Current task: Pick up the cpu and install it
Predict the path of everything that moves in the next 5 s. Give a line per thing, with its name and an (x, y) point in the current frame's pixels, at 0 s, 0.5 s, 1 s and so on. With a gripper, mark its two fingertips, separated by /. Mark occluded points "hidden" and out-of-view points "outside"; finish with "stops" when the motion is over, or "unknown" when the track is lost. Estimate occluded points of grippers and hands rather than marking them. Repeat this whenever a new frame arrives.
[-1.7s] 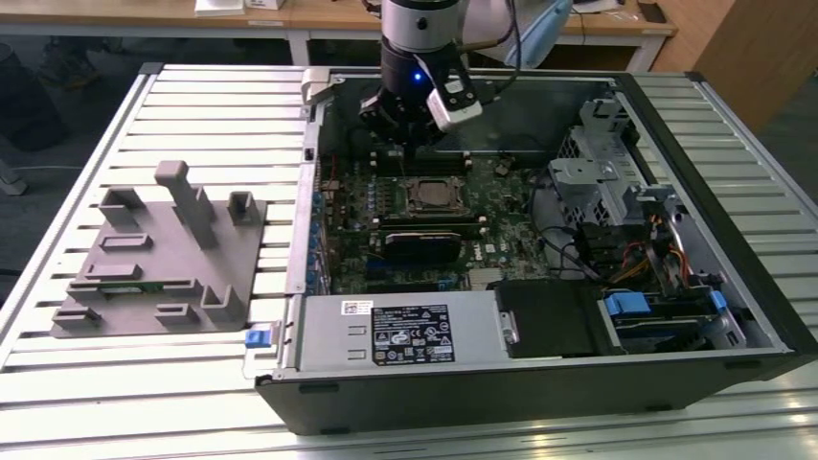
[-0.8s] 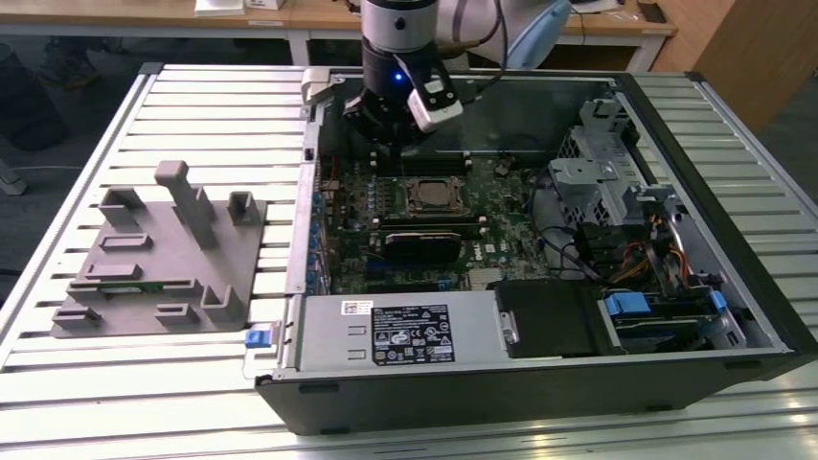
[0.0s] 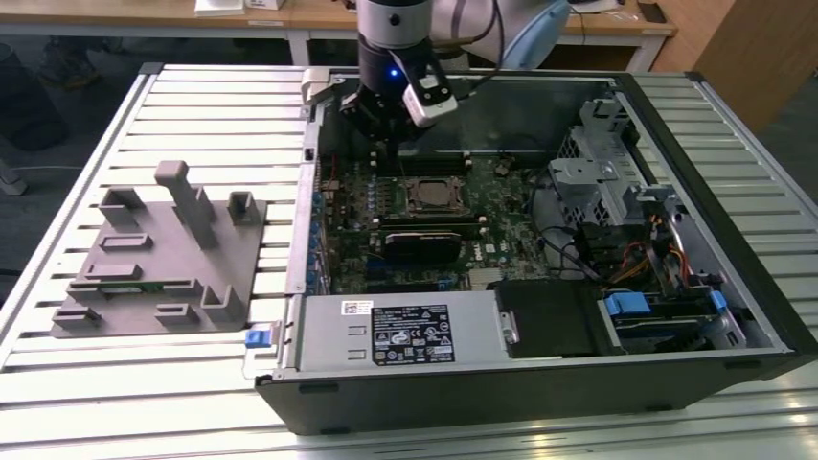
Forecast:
thin metal CPU socket lever: (400, 164) (400, 164) (400, 164) (400, 164) (403, 163) (405, 162) (411, 164) (416, 165) (422, 167) (427, 168) (428, 169)
gripper: (392, 163)/(392, 163) (390, 160)/(390, 160) (388, 158)/(388, 158) (388, 154)/(387, 154) (391, 154)/(390, 154) (400, 153)/(400, 153) (413, 153)/(413, 153) stops

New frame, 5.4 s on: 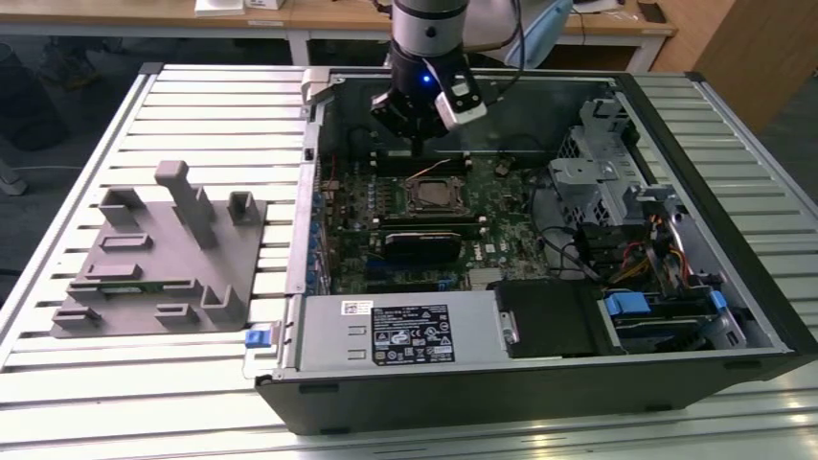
gripper: (417, 156)/(416, 156) (417, 157)/(417, 157) (419, 157)/(419, 157) (421, 158)/(421, 158) (424, 159)/(424, 159) (425, 162)/(425, 162) (427, 162)/(427, 162) stops

